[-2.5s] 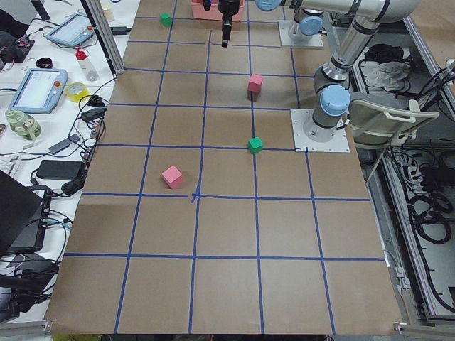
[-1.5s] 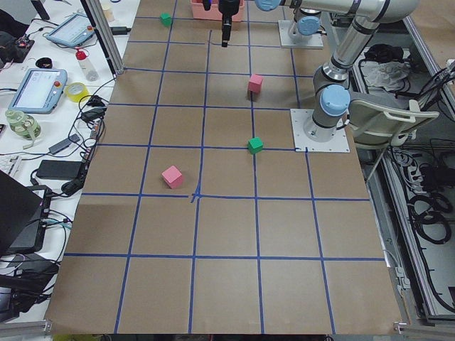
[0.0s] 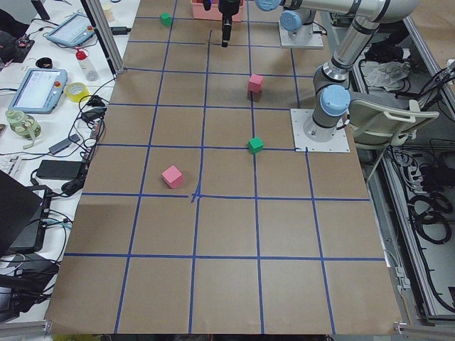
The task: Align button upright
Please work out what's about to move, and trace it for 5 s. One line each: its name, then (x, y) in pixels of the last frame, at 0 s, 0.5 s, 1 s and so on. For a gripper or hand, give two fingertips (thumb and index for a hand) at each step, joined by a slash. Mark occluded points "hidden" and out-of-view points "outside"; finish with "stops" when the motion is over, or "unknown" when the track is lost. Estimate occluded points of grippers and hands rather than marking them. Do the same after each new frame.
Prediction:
robot's right gripper: outside (218, 1)/outside (218, 4)/outside (219, 8)/(220, 1) (220, 11)/(222, 4) (222, 12)/(222, 7) (221, 9)/(222, 6) outside outside (208, 30)/(206, 27) (211, 63)/(210, 60)

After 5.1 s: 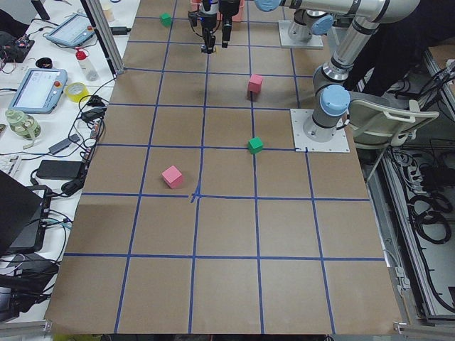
yellow-capped push button: (208, 49) (213, 74) (215, 79) stops
bystander's hand: outside outside outside outside outside (446, 27)/(450, 34) (428, 24)/(437, 30) (432, 15)/(439, 20) (437, 6)/(442, 10) outside outside
robot's left gripper: (225, 48)/(225, 34) (225, 48)/(225, 34) (225, 48)/(225, 34) (225, 48)/(224, 34) (222, 43)/(222, 29) (217, 48)/(217, 34) (215, 58)/(214, 45) (220, 69)/(218, 56) (223, 76)/(221, 64) (224, 84)/(222, 74) (224, 83)/(223, 73)
robot's right gripper: (212, 68)/(210, 64) (215, 81)/(214, 77) (217, 82)/(216, 77) (211, 61)/(210, 52) (212, 24)/(212, 15) outside outside outside outside stops

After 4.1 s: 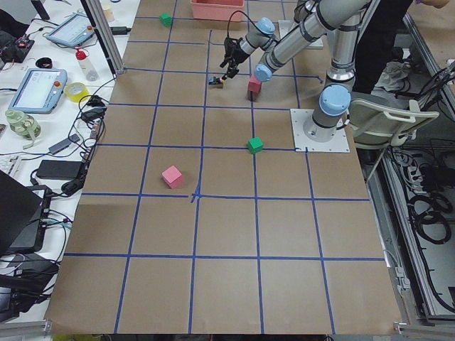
yellow-capped push button: (216, 81) (216, 81) (217, 81) (216, 81) (214, 79) (210, 75) (206, 71) hidden hidden hidden hidden
robot's left gripper: (223, 79)/(221, 67) (224, 84)/(222, 73) (224, 84)/(222, 74) (221, 85)/(219, 76) (220, 85)/(219, 79) (213, 78)/(212, 73) (212, 73)/(209, 67) (221, 61)/(216, 57) (219, 60)/(213, 57) (214, 63)/(207, 60) (215, 65)/(204, 60)

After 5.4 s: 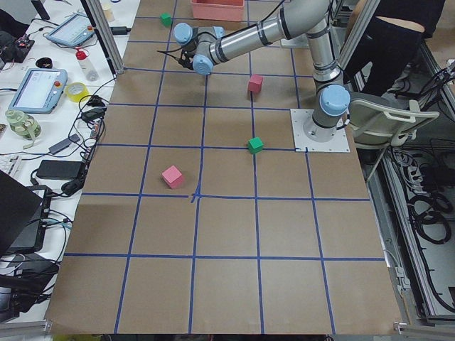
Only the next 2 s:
robot's left gripper: (210, 63)/(196, 56) (211, 49)/(200, 38) (212, 50)/(213, 36) (215, 45)/(219, 32) (216, 44)/(220, 31)

